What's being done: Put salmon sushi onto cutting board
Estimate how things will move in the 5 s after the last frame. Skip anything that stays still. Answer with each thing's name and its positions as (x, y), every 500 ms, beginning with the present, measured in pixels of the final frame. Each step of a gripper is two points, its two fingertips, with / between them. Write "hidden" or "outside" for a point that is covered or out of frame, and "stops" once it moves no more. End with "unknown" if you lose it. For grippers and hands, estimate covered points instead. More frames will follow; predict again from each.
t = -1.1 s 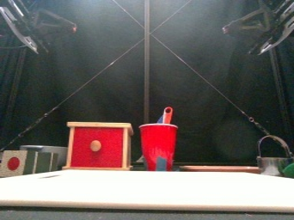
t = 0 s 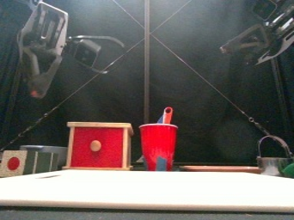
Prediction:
salmon sushi toy: hidden hidden hidden hidden hidden (17, 112) (93, 114) (151, 139) (155, 156) (163, 166) (163, 166)
left gripper: (38, 97)/(34, 95) (5, 117)/(2, 115) (10, 132)/(7, 130) outside outside (9, 113)/(30, 118) (84, 119)/(113, 119) (138, 144)/(169, 138) (139, 159)/(172, 154) (136, 168)/(182, 158) (142, 86)/(168, 68)
right gripper: (220, 49)/(222, 51) (220, 55)/(221, 58) (220, 56)/(222, 60) (220, 62)/(222, 66) (220, 65)/(222, 68) (220, 66)/(222, 69) (221, 73)/(223, 76) (223, 87)/(225, 90) (225, 91)/(227, 93) stops

